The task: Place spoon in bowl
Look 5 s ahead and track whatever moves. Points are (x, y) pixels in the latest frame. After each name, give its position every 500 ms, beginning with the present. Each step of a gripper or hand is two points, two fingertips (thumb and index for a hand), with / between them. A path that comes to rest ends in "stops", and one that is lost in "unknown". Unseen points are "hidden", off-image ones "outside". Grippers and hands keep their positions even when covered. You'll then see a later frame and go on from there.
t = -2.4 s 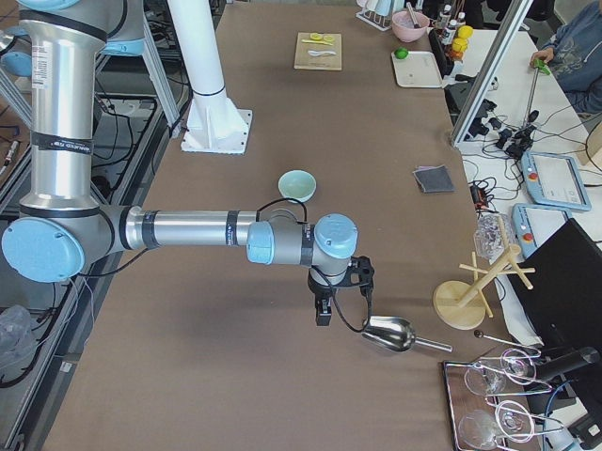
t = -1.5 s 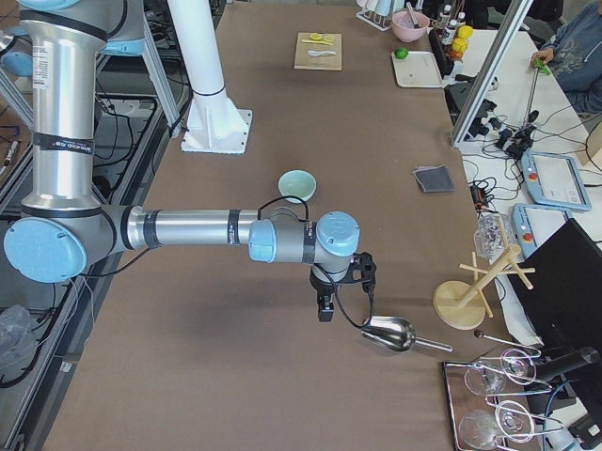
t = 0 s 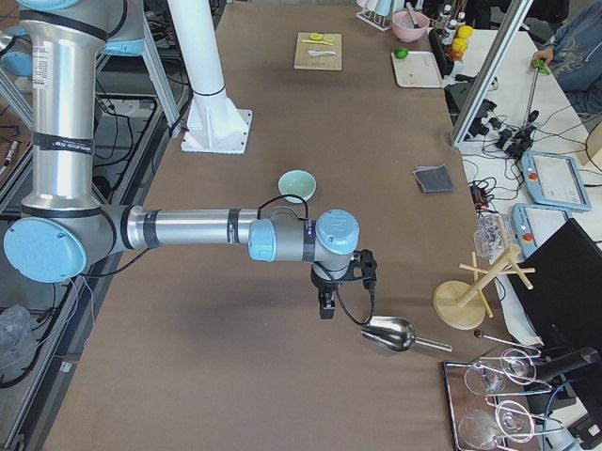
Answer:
mint green bowl: (297, 186) (297, 186) (297, 186) (297, 186) (297, 186) (297, 186) (298, 185) (298, 184) (298, 174) (298, 154) (298, 134)
human hand on the left: (546, 63)/(532, 64) (546, 63)/(532, 64) (545, 62)/(532, 64) (552, 50)/(542, 51) (590, 3)/(596, 0) (593, 5)/(599, 1) (593, 5)/(599, 1) (593, 6)/(599, 2) stops
robot's left gripper: outside outside outside/(335, 1) (341, 9)/(339, 15) (340, 21)/(339, 26) (339, 25)/(338, 32) (339, 27)/(338, 33) (338, 30)/(338, 37) (334, 38)/(334, 46) (330, 43)/(330, 50) (327, 47)/(326, 54)
robot's right gripper: (321, 279)/(323, 311) (322, 274)/(325, 306) (326, 254)/(329, 284) (327, 225)/(328, 252) (319, 204)/(319, 228) (306, 191)/(306, 212) (299, 192)/(300, 208) (297, 197)/(297, 200) (298, 182)/(298, 183) (299, 155)/(299, 156) (295, 144)/(295, 144)

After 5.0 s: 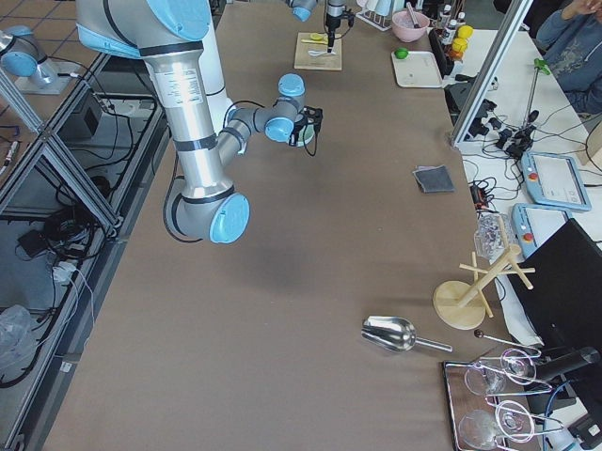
white spoon: (321, 54) (321, 54) (321, 53) (322, 53) (322, 61) (319, 82) (316, 102) (312, 116) (307, 124) (302, 132) (302, 132)
robot's left gripper: (327, 48)/(326, 54) (325, 50)/(324, 56) (324, 52)/(324, 56) (325, 55)/(325, 57) (330, 55)/(330, 56) (332, 74)/(333, 75) (323, 103)/(324, 104) (310, 120)/(311, 122) (313, 103)/(315, 111) (328, 64)/(325, 75) (340, 28)/(334, 38)
robot's right gripper: (295, 144)/(295, 144) (294, 140)/(294, 141) (293, 139)/(293, 140) (293, 139)/(293, 140) (296, 133)/(295, 145) (304, 130)/(301, 149) (313, 148)/(310, 169) (312, 161)/(309, 182) (315, 167)/(311, 189) (317, 191)/(316, 214) (320, 214)/(322, 239)

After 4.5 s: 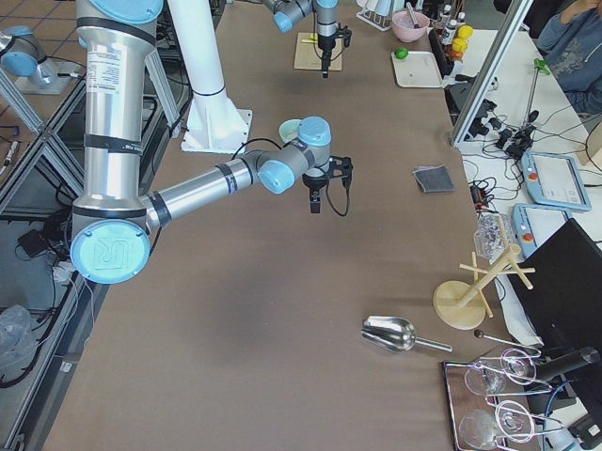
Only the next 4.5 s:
human hand on the left: (590, 6)/(597, 1) (590, 5)/(597, 1) (590, 5)/(597, 0) (587, 10)/(592, 6) (569, 33)/(566, 31) (552, 57)/(541, 57) (546, 64)/(533, 65) stops
robot's left gripper: (327, 68)/(324, 78) (340, 31)/(334, 41) (340, 8)/(335, 16) (333, 1)/(329, 9) stops
robot's right gripper: (316, 188)/(316, 211) (320, 212)/(321, 237) (322, 231)/(325, 258) (324, 246)/(325, 274) (324, 253)/(323, 282) (324, 253)/(323, 282) (324, 254)/(323, 283) (330, 258)/(328, 287) (332, 261)/(332, 290) (329, 264)/(330, 294)

